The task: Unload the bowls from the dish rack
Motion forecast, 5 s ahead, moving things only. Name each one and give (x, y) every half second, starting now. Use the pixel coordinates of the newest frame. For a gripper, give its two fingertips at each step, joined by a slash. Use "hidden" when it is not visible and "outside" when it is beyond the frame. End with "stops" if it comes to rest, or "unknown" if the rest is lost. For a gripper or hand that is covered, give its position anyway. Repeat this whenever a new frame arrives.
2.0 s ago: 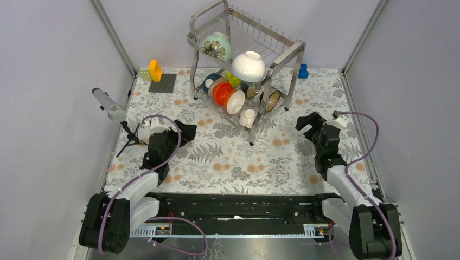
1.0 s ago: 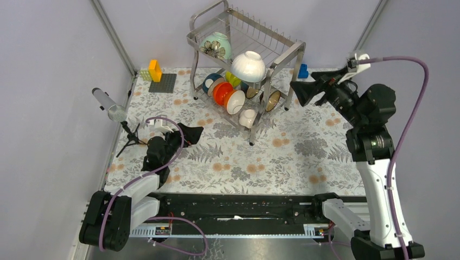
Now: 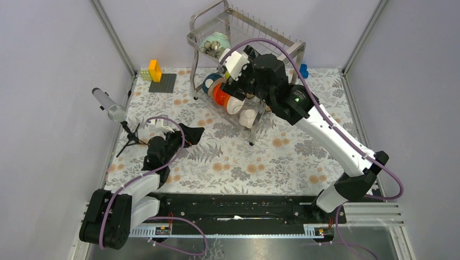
large white bowl: hidden hidden hidden (254, 60) (257, 56) (261, 51) (267, 47) (265, 47) (265, 47) hidden hidden
robot's right gripper: (232, 82)/(248, 59) (239, 79)/(253, 57) (241, 73)/(253, 55) (242, 69)/(255, 52) (244, 57)/(259, 42) (250, 45)/(256, 40) (249, 48)/(259, 42) (269, 35)/(286, 30) (251, 51)/(267, 44) (253, 53)/(255, 52) (250, 46)/(250, 46)

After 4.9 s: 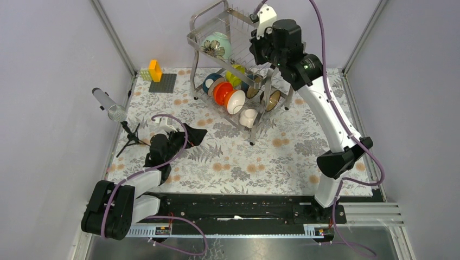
large white bowl: hidden (270, 26) (305, 80) hidden hidden (311, 124) (309, 124) hidden (308, 123) stops
robot's left gripper: (194, 132)/(206, 130) (194, 132)/(206, 130) (194, 132)/(206, 130) (194, 132)/(207, 130) (194, 133)/(207, 131) (195, 132)/(207, 130) (195, 132)/(207, 130) (195, 133)/(207, 130) (199, 132)/(210, 129) (198, 95)/(204, 91) (203, 64)/(204, 58)
robot's right gripper: (251, 48)/(251, 48) (254, 39)/(254, 39) (296, 86)/(296, 86) (289, 123)/(289, 123) (294, 121)/(294, 121) (300, 116)/(302, 117) (294, 112)/(311, 115) (293, 114)/(312, 121) (281, 128)/(297, 131) (276, 132)/(291, 132) (276, 131)/(291, 131)

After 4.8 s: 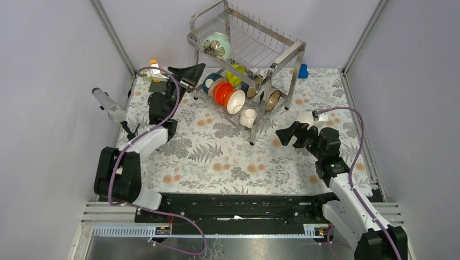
pale green flower bowl: (216, 47) (216, 47) (216, 47) (216, 46) (218, 41) (216, 28) (192, 48) (191, 99) (194, 127) (194, 140) (196, 138)
robot's left gripper: (202, 69)/(203, 63) (201, 56)/(200, 51) (207, 49)/(205, 44) (212, 44)/(211, 43) (216, 40)/(216, 40) (215, 23)/(215, 23) (193, 45)/(193, 46) (196, 99)/(196, 99) (207, 136)/(208, 136) stops

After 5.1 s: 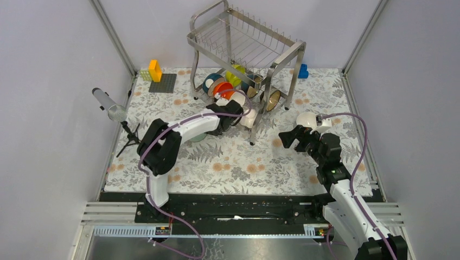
pale green flower bowl: (196, 133) (178, 116) hidden hidden hidden hidden hidden (152, 104) stops
robot's left gripper: (205, 131)/(206, 131) (184, 111)/(185, 111) (166, 107)/(167, 107) (161, 108)/(167, 107) (164, 104)/(174, 102) (175, 110)/(180, 109) (163, 114)/(168, 112) (176, 112)/(183, 111) (193, 122)/(201, 121) (203, 133)/(214, 131) (208, 135)/(223, 135)
robot's right gripper: (279, 133)/(295, 134) (278, 134)/(293, 135) (276, 134)/(291, 136) (275, 135)/(290, 136) (275, 133)/(290, 134) (276, 135)/(291, 135) (277, 136)/(292, 137) (277, 136)/(292, 136) (278, 134)/(293, 133) (274, 133)/(287, 132) (258, 132)/(270, 130)

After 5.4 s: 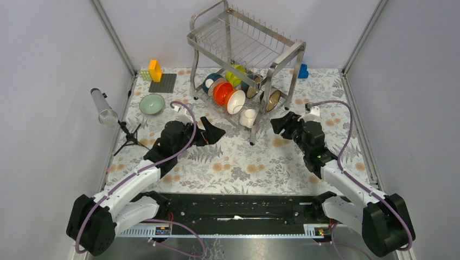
brown bowl with beige interior: (270, 100) (270, 100) (270, 100) (270, 100) (269, 99) (270, 101) (271, 105) (284, 113) (300, 117) (310, 123) (317, 125)
robot's right gripper: (272, 120)/(282, 122) (273, 107)/(280, 113) (264, 96)/(271, 102) (264, 93)/(266, 95) (264, 95)/(265, 95) (260, 90)/(260, 90) (265, 100)/(265, 100) (284, 113)/(284, 113) (299, 122)/(299, 122) (297, 117)/(298, 117) (306, 121)/(306, 121)

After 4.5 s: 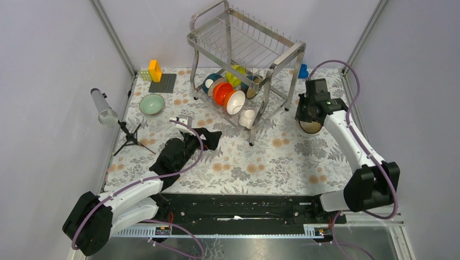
brown bowl with beige interior: (311, 123) (317, 125) (305, 132) (291, 140) (281, 142) (276, 142) stops
robot's right gripper: (298, 118)/(298, 118) (306, 121)/(306, 121) (294, 127)/(294, 127) (279, 142)/(279, 142) (268, 145)/(271, 145) (268, 131)/(278, 130) (271, 115)/(281, 119) (263, 104)/(270, 110) (254, 87)/(260, 95) (249, 82)/(255, 90) (248, 79)/(253, 84)

